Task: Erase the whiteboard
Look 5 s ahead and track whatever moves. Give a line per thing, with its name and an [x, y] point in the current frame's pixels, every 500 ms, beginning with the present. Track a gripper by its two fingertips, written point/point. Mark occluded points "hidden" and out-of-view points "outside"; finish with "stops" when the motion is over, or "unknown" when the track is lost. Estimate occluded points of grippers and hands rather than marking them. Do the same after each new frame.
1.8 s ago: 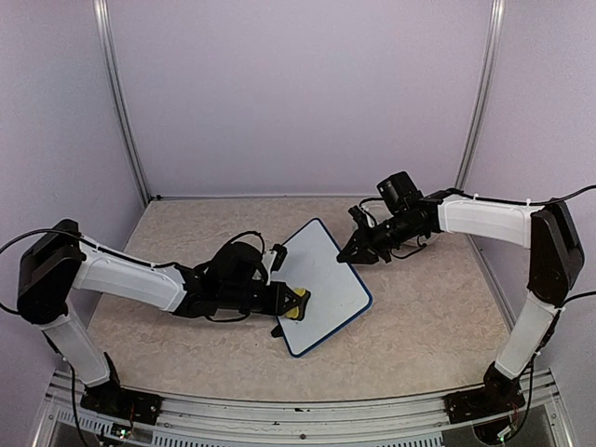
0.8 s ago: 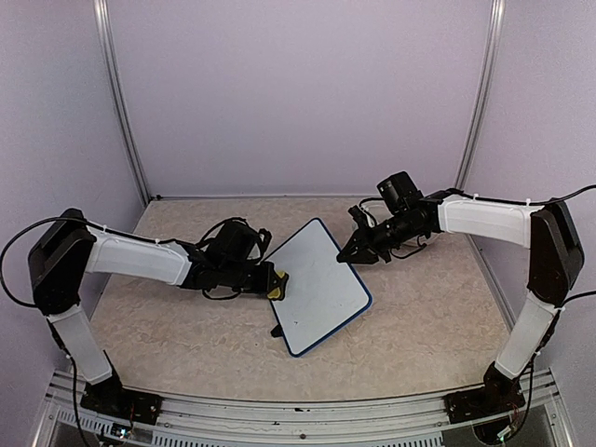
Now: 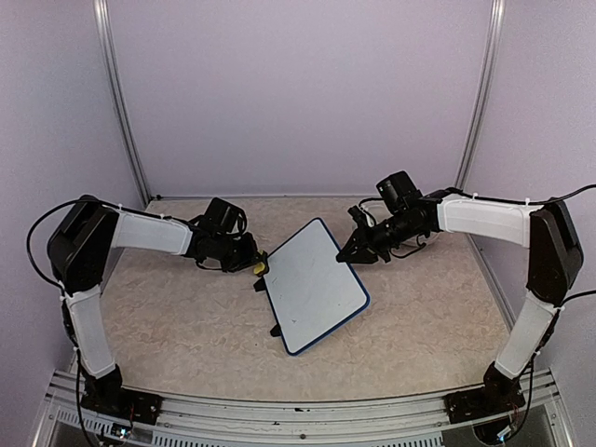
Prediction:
yellow and black eraser: [261, 264] [284, 293] [284, 297] [283, 298] [280, 292] [311, 298] [333, 299] [308, 308] [300, 318] [298, 312] [283, 286]
robot's left gripper: [258, 261]/[261, 260] [284, 288]/[287, 288] [301, 325]/[304, 326] [271, 281]/[274, 280] [292, 307]/[295, 307] [304, 285]/[307, 286] [347, 295]/[351, 297] [281, 290]/[284, 291] [293, 314]/[296, 316] [310, 316]/[312, 318] [276, 289]/[278, 289]

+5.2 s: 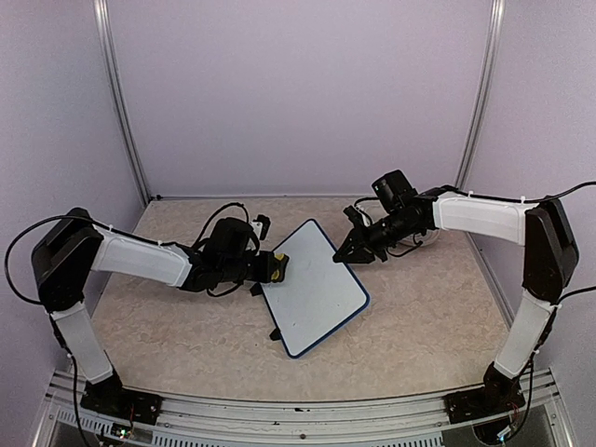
yellow and black eraser: [278, 267] [286, 256] [304, 254] [280, 266] [273, 269] [273, 269] [269, 271] [240, 275] [216, 287] stops
blue-framed whiteboard: [309, 287] [307, 287] [307, 287] [307, 287] [306, 287] [306, 287] [305, 287] [296, 286] stops
robot's left gripper: [276, 264]/[278, 264] [273, 253]/[274, 253] [313, 244]/[314, 244] [260, 258]/[260, 258] [243, 242]/[246, 242] [253, 273]/[272, 270] [268, 273]/[278, 271] [227, 277]/[236, 275] [194, 287]/[224, 284] [180, 239]/[212, 230] [145, 244]/[175, 230]
robot's right gripper: [335, 260]/[336, 261] [335, 260]/[336, 260] [335, 261]/[336, 262] [333, 260]/[335, 261] [330, 246]/[347, 256] [333, 242]/[350, 251] [334, 246]/[351, 255] [342, 240]/[358, 250] [348, 234]/[365, 244] [370, 204]/[391, 217] [412, 219]/[436, 227]

